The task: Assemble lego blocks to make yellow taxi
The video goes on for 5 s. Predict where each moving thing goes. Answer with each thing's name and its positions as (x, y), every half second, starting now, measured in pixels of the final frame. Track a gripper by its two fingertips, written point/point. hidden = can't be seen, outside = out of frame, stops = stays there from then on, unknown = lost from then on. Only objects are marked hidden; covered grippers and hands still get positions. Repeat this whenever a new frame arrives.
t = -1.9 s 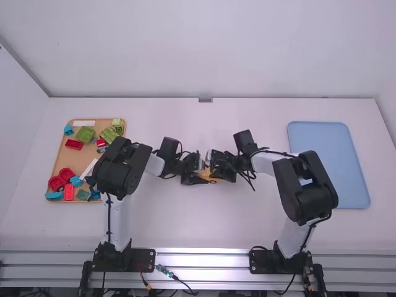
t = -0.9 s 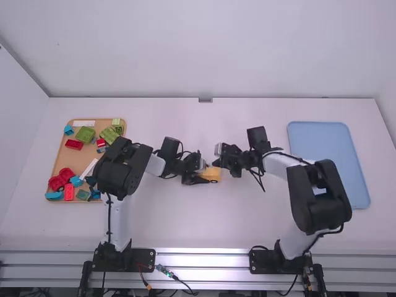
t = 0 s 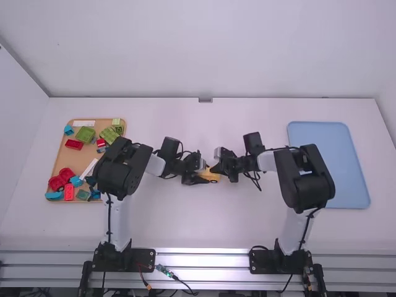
robot's left gripper: (209, 168)/(209, 180) (208, 168)/(208, 180) (209, 168)/(209, 180) (208, 166)/(209, 178) (206, 162)/(208, 176) (198, 162)/(202, 182) (179, 143)/(188, 162) (130, 123)/(149, 142) (90, 145)/(114, 149) (100, 161)/(121, 163) (100, 163)/(121, 164)
robot's right gripper: (211, 172)/(211, 172) (210, 172)/(210, 172) (215, 163)/(215, 163) (239, 164)/(244, 157) (235, 177)/(251, 161) (234, 176)/(251, 159) (233, 172)/(250, 157) (233, 171)/(250, 156) (232, 166)/(249, 150) (229, 155)/(247, 139) (229, 154)/(247, 138)

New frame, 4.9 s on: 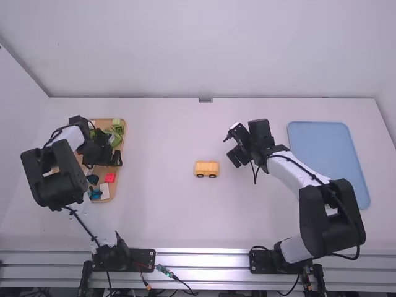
robot's left gripper: (100, 163)/(121, 164) (97, 165)/(119, 165) (100, 164)/(115, 164) (102, 163)/(114, 164) (105, 163)/(110, 163) (105, 163)/(109, 162) (104, 149)/(109, 149) (168, 146)/(171, 150) (185, 150)/(187, 154) (196, 147)/(198, 151) (202, 147)/(204, 152)
robot's right gripper: (229, 154)/(247, 137) (229, 150)/(247, 134) (229, 150)/(247, 134) (229, 150)/(247, 134) (229, 150)/(247, 134) (228, 148)/(247, 133) (219, 139)/(239, 127) (212, 144)/(225, 135) (203, 153)/(211, 143) (202, 154)/(209, 146) (203, 152)/(208, 148)

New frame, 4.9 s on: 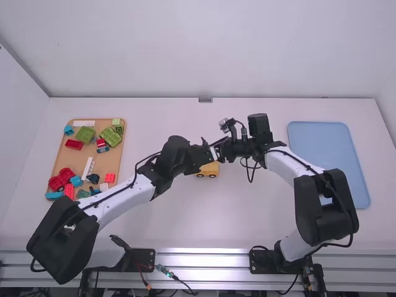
yellow lego roof brick: hidden hidden hidden (209, 156) (209, 164) (208, 166) (207, 166) (207, 166) (207, 165) (207, 165) (204, 165)
robot's left gripper: (202, 147)/(204, 152) (202, 147)/(204, 152) (198, 137)/(208, 162) (194, 138)/(204, 165) (197, 147)/(201, 173) (202, 157)/(203, 175) (205, 160)/(205, 174) (205, 161)/(205, 172) (206, 162)/(206, 171) (206, 163)/(206, 170) (202, 161)/(203, 168)
robot's right gripper: (203, 153)/(208, 148) (204, 151)/(207, 149) (205, 150)/(207, 148) (208, 155)/(211, 152) (211, 168)/(212, 162) (210, 169)/(210, 162) (210, 169)/(209, 162) (209, 169)/(208, 162) (209, 169)/(208, 162) (209, 168)/(209, 161) (216, 173)/(214, 149)

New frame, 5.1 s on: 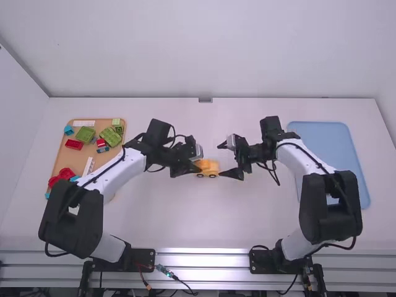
robot's right gripper: (219, 174)/(217, 148) (211, 176)/(215, 152) (210, 178)/(213, 156) (206, 181)/(207, 159) (205, 179)/(207, 160) (207, 179)/(209, 162) (207, 178)/(208, 162) (207, 176)/(207, 165) (207, 179)/(207, 167) (209, 184)/(208, 163) (209, 182)/(209, 161)

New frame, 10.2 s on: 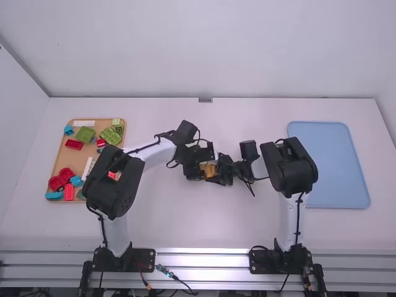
yellow lego car base with wheels: (204, 173) (203, 173) (203, 173) (208, 167) (241, 152) (276, 153) (311, 154) (317, 158) (317, 164) stops
yellow lego roof brick: (204, 169) (204, 169) (204, 169) (208, 163) (242, 149) (277, 150) (312, 150) (319, 154) (319, 160) stops
robot's left gripper: (203, 161)/(205, 177) (193, 155)/(195, 176) (182, 148)/(183, 170) (182, 147)/(184, 169) (182, 145)/(185, 167) (182, 141)/(187, 163) (182, 140)/(187, 161) (177, 136)/(186, 155) (161, 134)/(179, 144) (152, 135)/(174, 142) (160, 132)/(183, 139)
robot's right gripper: (206, 178)/(207, 166) (206, 178)/(207, 166) (201, 182)/(203, 162) (200, 175)/(202, 164) (235, 158)/(242, 149) (294, 146)/(306, 141) (310, 154)/(324, 152) (305, 158)/(329, 159) (300, 160)/(325, 161) (272, 150)/(297, 148) (237, 134)/(261, 128)

